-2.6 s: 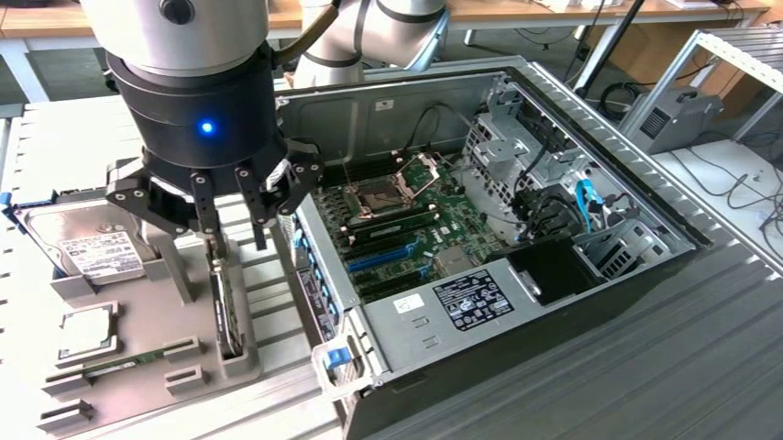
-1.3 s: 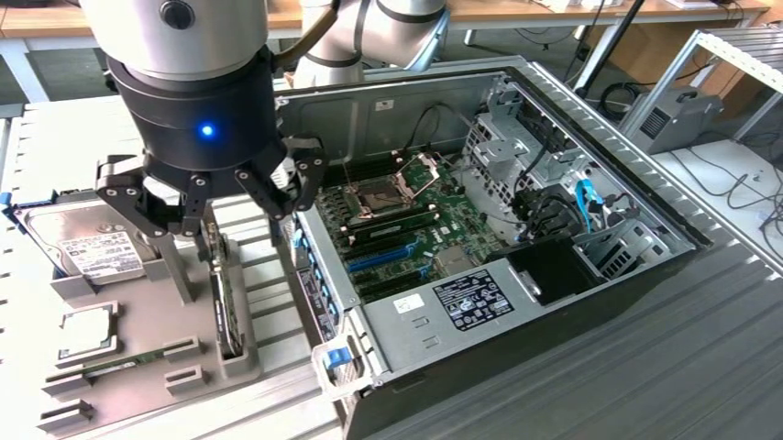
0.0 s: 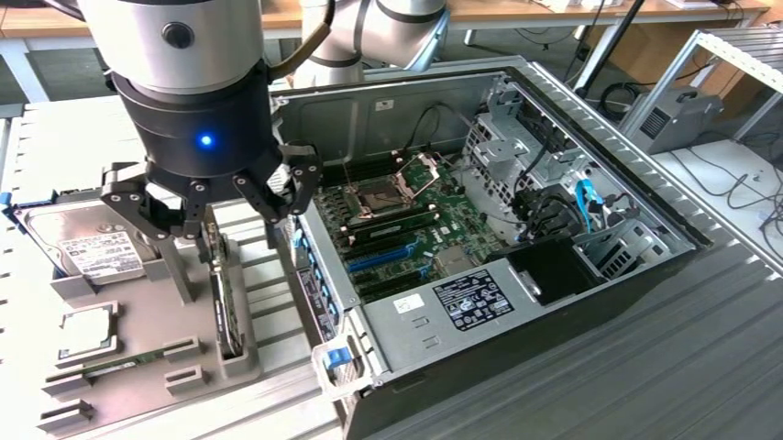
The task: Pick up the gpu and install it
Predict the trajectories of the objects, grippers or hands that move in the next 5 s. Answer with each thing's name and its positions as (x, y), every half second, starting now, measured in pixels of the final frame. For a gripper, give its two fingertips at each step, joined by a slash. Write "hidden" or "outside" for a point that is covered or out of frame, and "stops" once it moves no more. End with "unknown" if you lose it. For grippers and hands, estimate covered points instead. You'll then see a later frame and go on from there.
gripper: (271, 241)/(211, 253) (263, 245)/(221, 254) (263, 247)/(221, 256) (264, 249)/(222, 258) (264, 250)/(222, 259) (264, 253)/(223, 262) (264, 254)/(223, 263) (265, 256)/(224, 265) stops

